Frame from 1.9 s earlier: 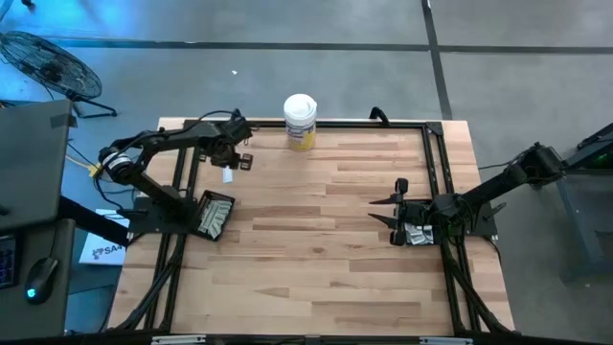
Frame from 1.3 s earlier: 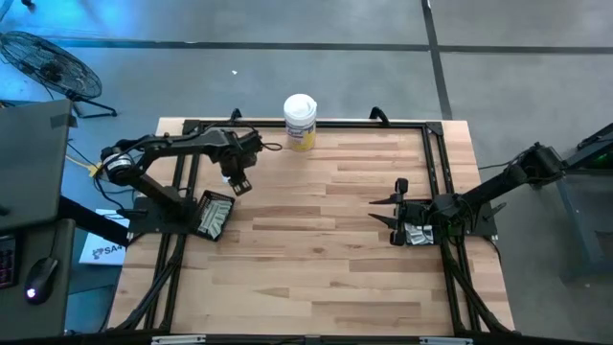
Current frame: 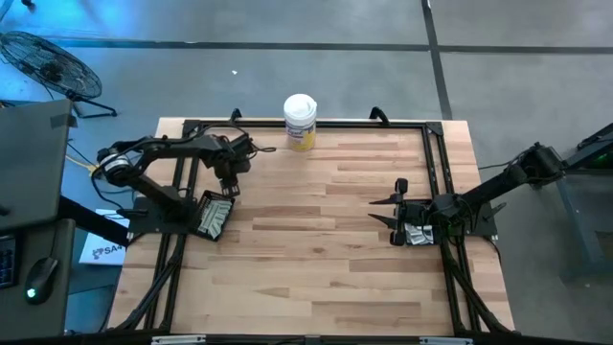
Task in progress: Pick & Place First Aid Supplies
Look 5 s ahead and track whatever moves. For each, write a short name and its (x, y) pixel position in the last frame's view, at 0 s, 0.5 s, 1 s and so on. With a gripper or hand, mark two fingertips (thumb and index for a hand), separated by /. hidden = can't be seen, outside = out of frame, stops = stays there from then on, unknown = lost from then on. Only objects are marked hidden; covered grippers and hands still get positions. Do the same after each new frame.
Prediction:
robot's left gripper: (228, 178)/(229, 183) (229, 180)/(229, 181) (241, 166)/(241, 166) (212, 210)/(212, 210) (215, 218)/(215, 219) (229, 209)/(231, 219) (272, 194)/(272, 199) (275, 195)/(275, 196) (260, 200)/(260, 200) (246, 198)/(246, 198) (246, 201)/(246, 201)

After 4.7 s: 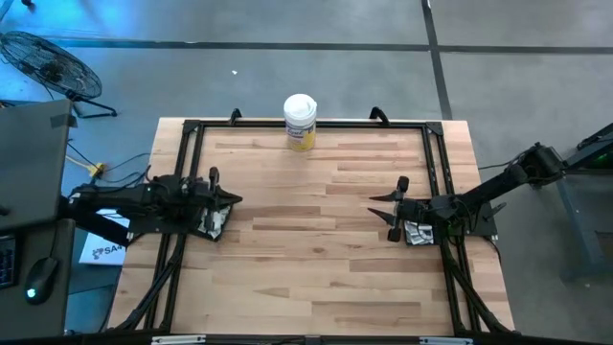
human hand: outside outside outside outside outside outside outside outside (37, 309)/(12, 299) (48, 297)/(31, 274) (53, 292)/(39, 268)
robot's right gripper: (367, 208)/(369, 199) (368, 208)/(369, 199) (368, 208)/(369, 199) (370, 203)/(371, 195) (385, 203)/(384, 195) (384, 196)/(384, 188) stops

